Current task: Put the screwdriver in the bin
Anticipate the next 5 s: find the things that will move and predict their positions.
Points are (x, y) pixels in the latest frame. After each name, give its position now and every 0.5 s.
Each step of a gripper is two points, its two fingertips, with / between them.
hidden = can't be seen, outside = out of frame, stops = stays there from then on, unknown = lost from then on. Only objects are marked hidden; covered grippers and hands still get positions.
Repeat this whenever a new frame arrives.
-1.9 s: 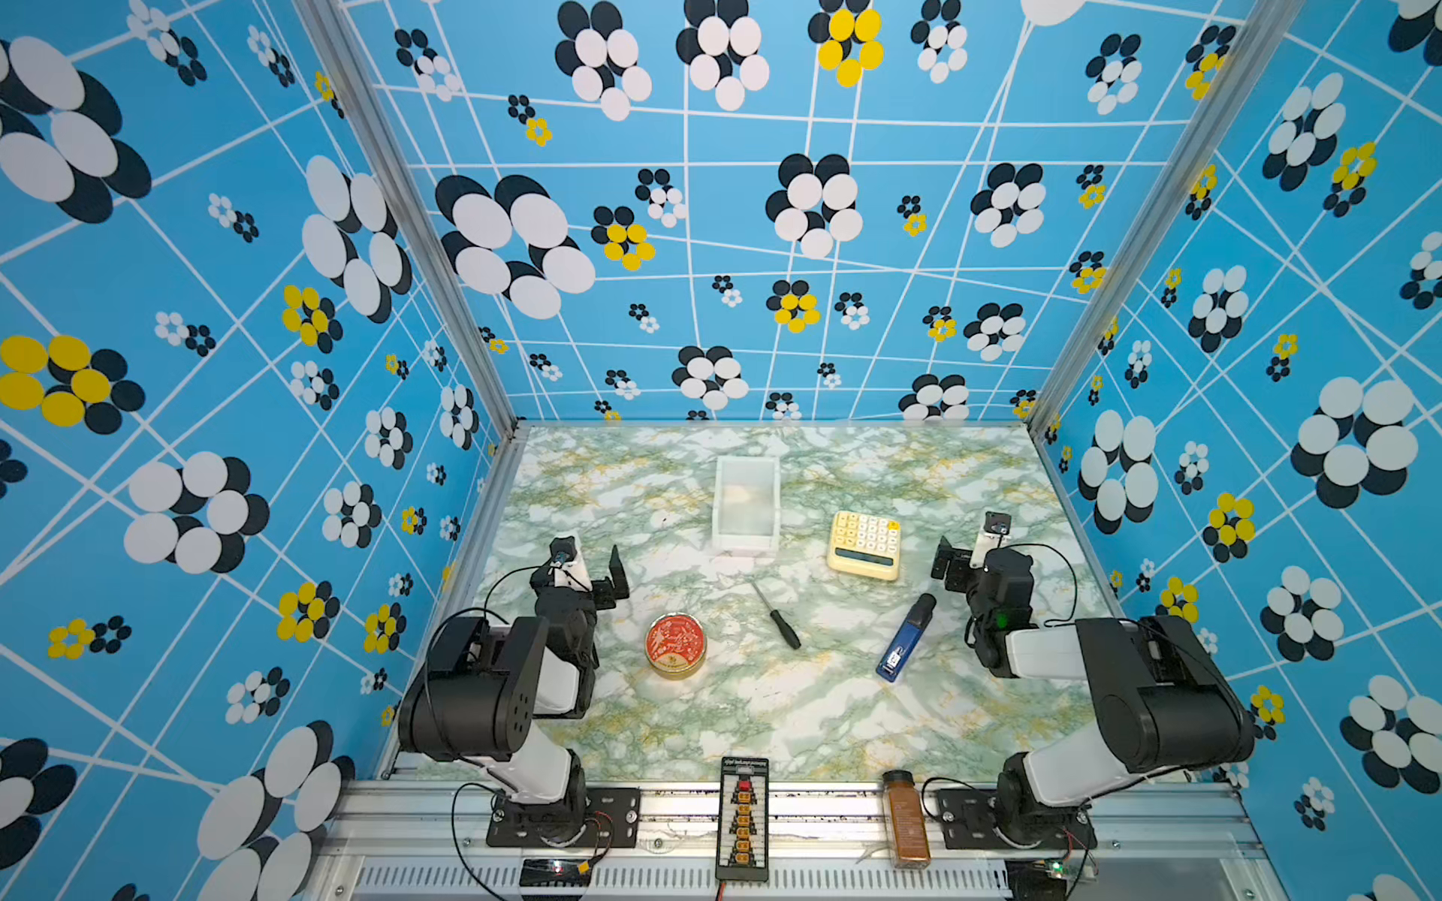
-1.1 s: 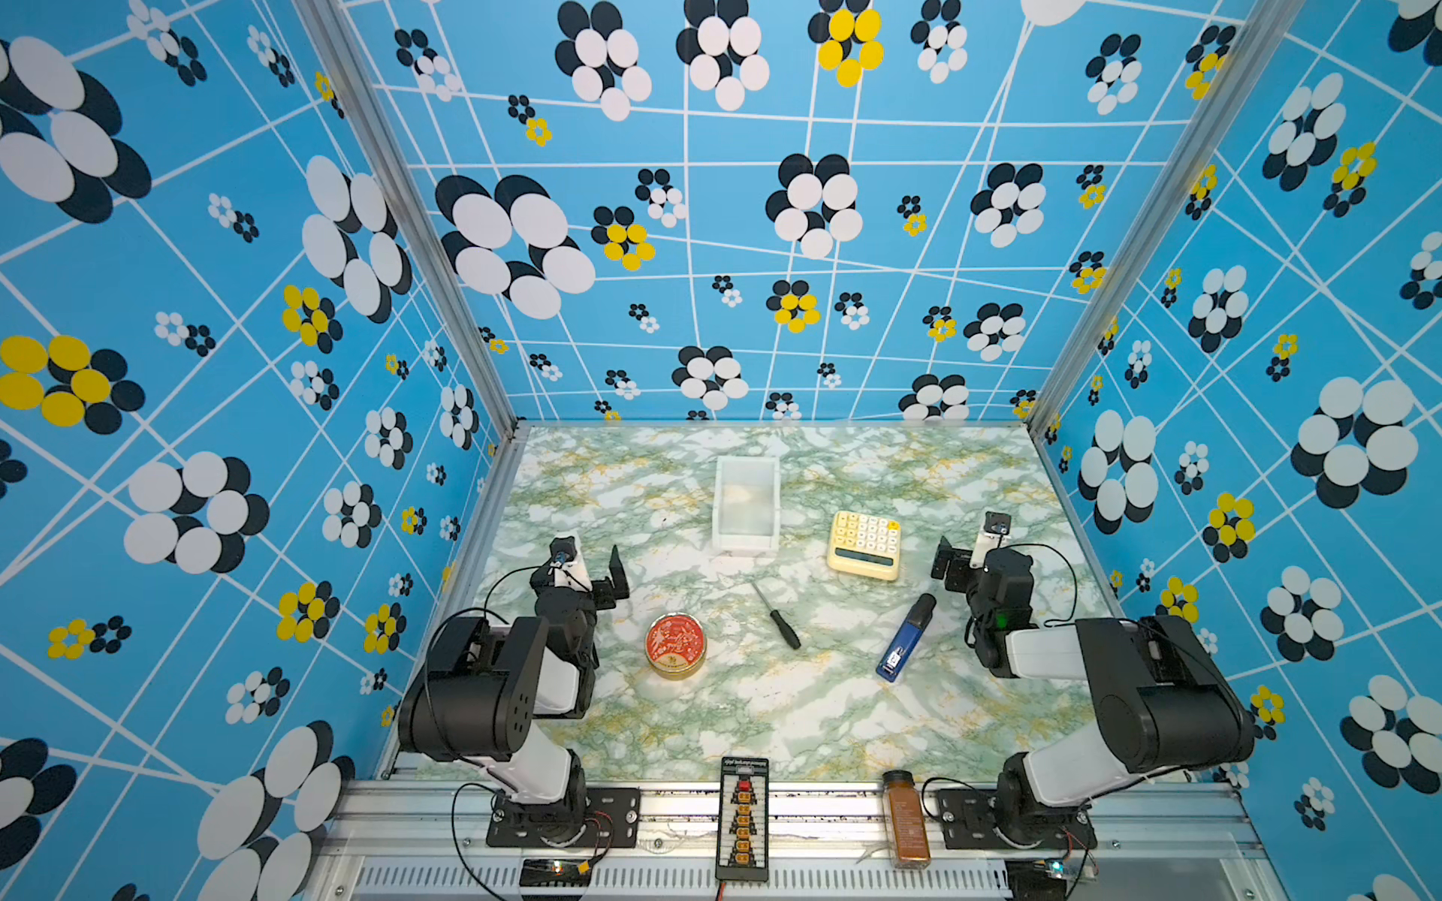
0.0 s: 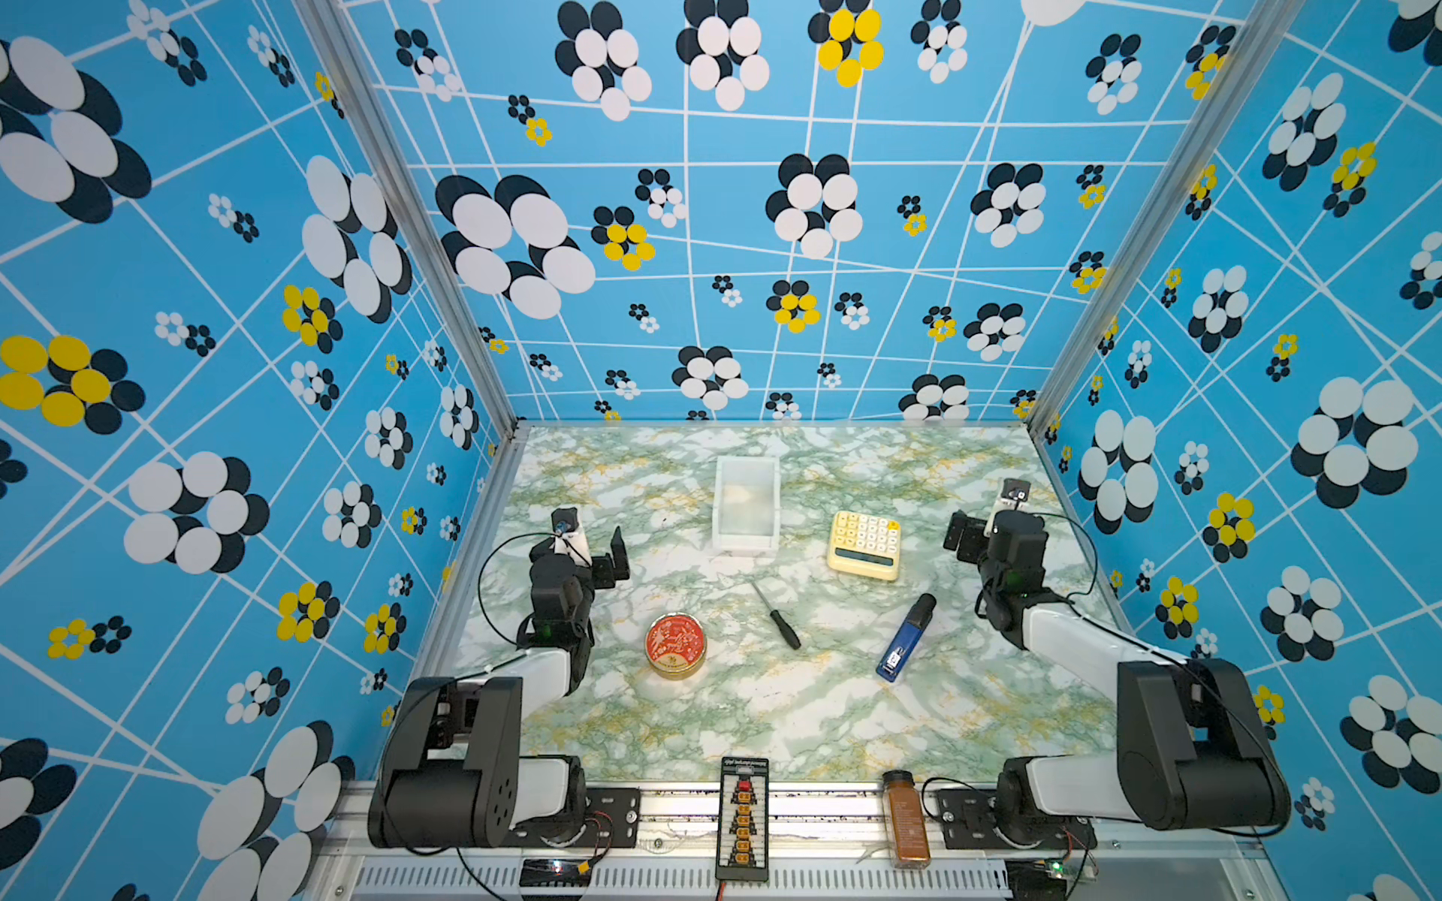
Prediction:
left gripper: (554, 527)/(620, 525) (568, 529)/(635, 532) (599, 552)/(660, 574) (613, 579)/(667, 604) stops
right gripper: (953, 514)/(1016, 523) (890, 538)/(955, 538) (836, 604)/(897, 590) (820, 609)/(881, 597) (788, 621)/(840, 603) (768, 630)/(813, 609) (769, 633)/(806, 613) (776, 629)/(791, 621) (779, 628)/(791, 622) (782, 623)/(793, 616) (753, 559)/(764, 552)

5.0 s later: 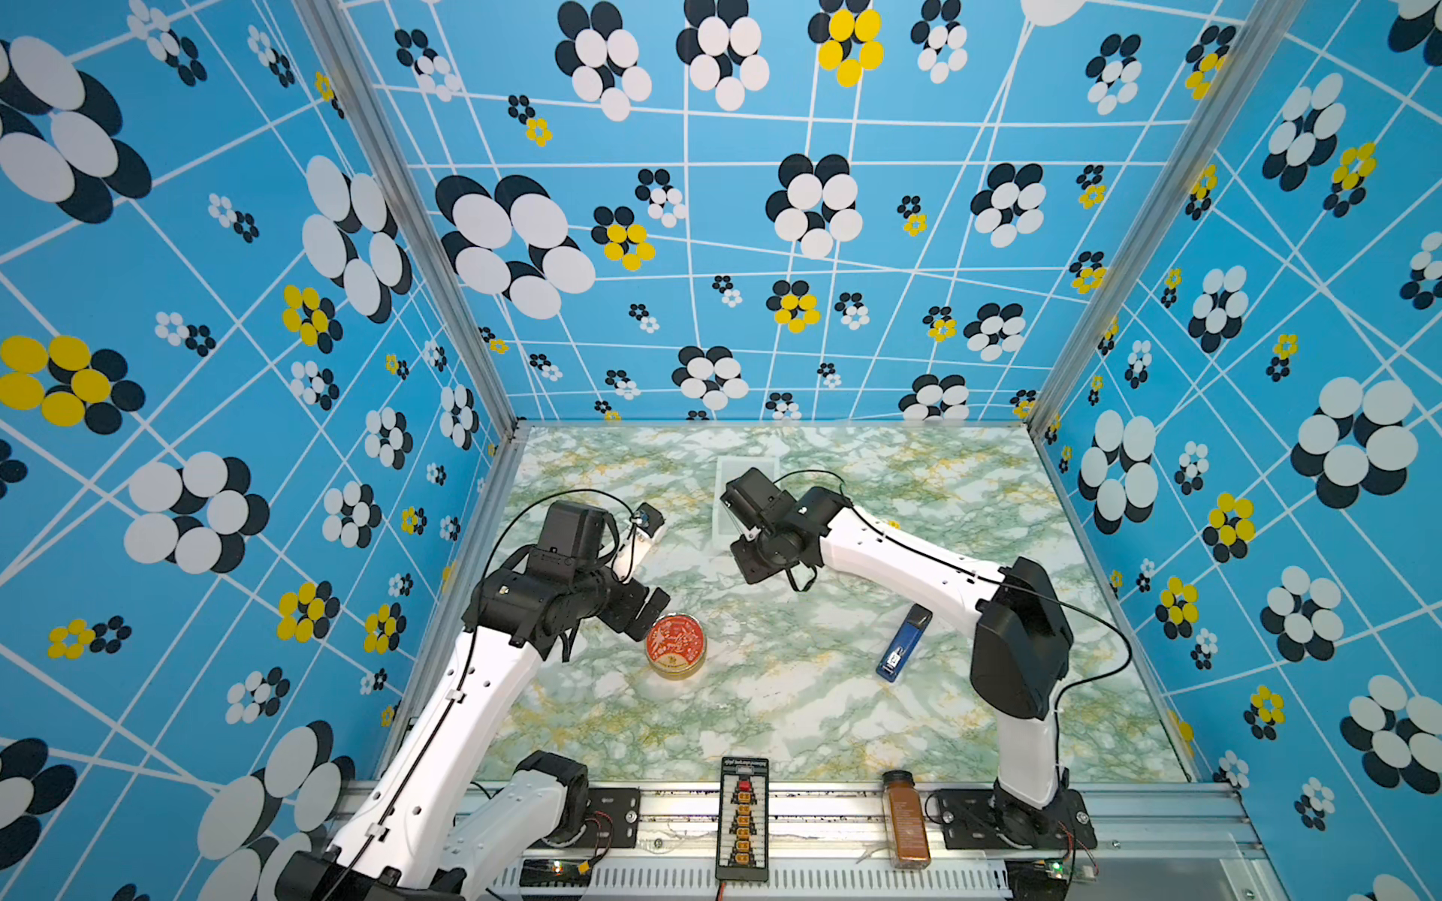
left gripper: (615, 572)/(669, 597) (615, 572)/(669, 599) (617, 572)/(671, 599) (617, 572)/(671, 599) (617, 572)/(671, 599) (618, 571)/(673, 598) (622, 568)/(676, 595) (618, 563)/(675, 586) (613, 555)/(674, 575) (586, 535)/(651, 541) (569, 521)/(634, 519)
right gripper: (750, 554)/(762, 547) (746, 516)/(757, 509) (741, 516)/(753, 509) (739, 520)/(755, 511) (733, 526)/(764, 511) (736, 515)/(776, 498) (753, 487)/(800, 473) (788, 512)/(843, 502) (814, 528)/(872, 521) (822, 529)/(883, 525) (843, 504)/(906, 504)

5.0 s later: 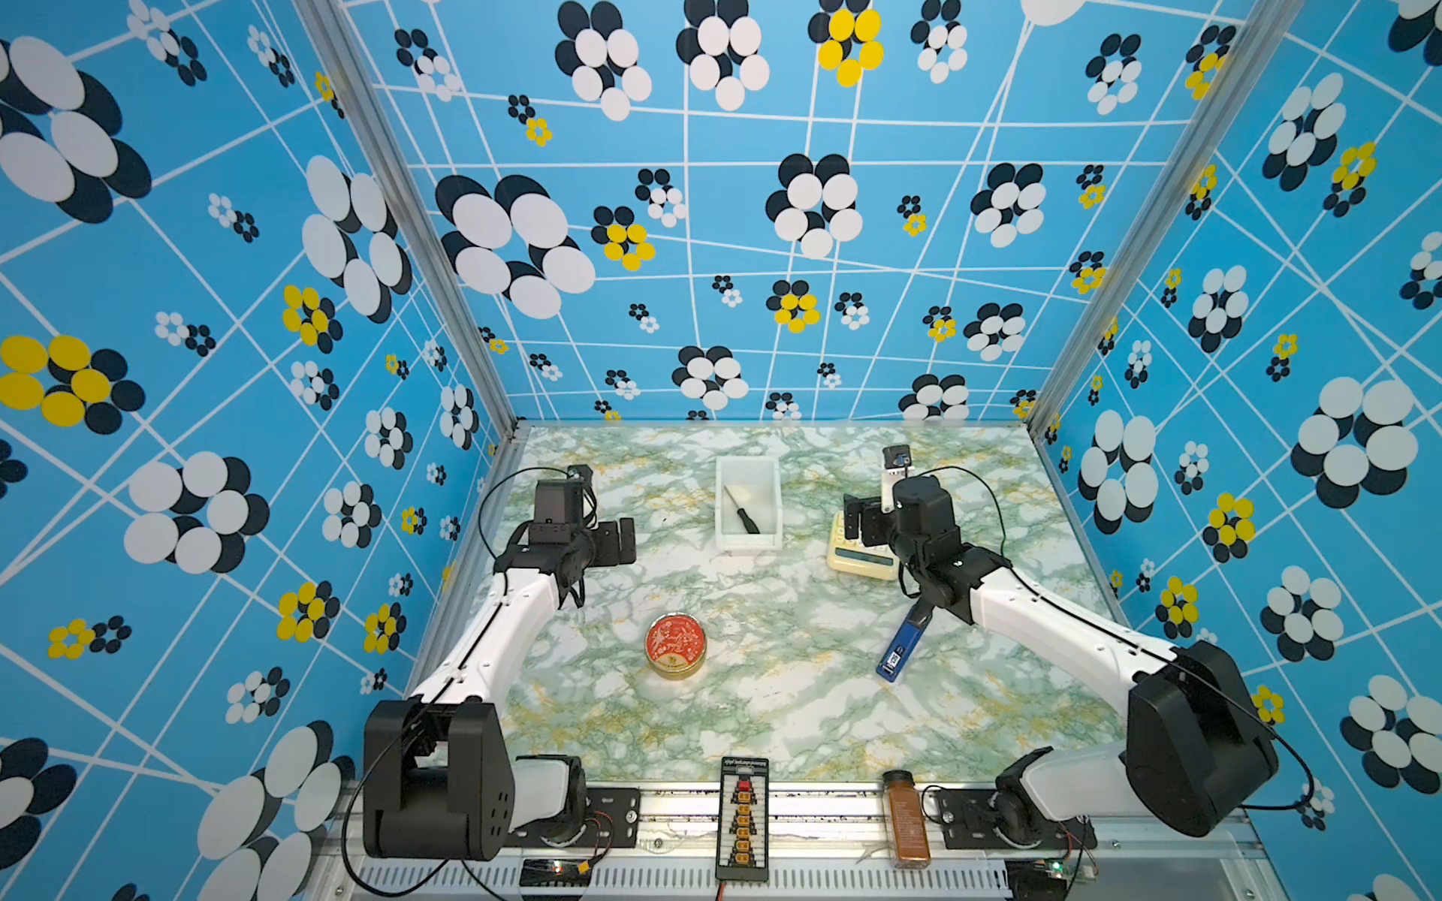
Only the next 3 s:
right gripper: (845, 502)/(908, 502) (894, 509)/(958, 516) (931, 516)/(994, 527) (949, 538)/(1009, 550) (944, 545)/(1006, 554) (942, 539)/(1005, 548) (942, 534)/(1005, 543)

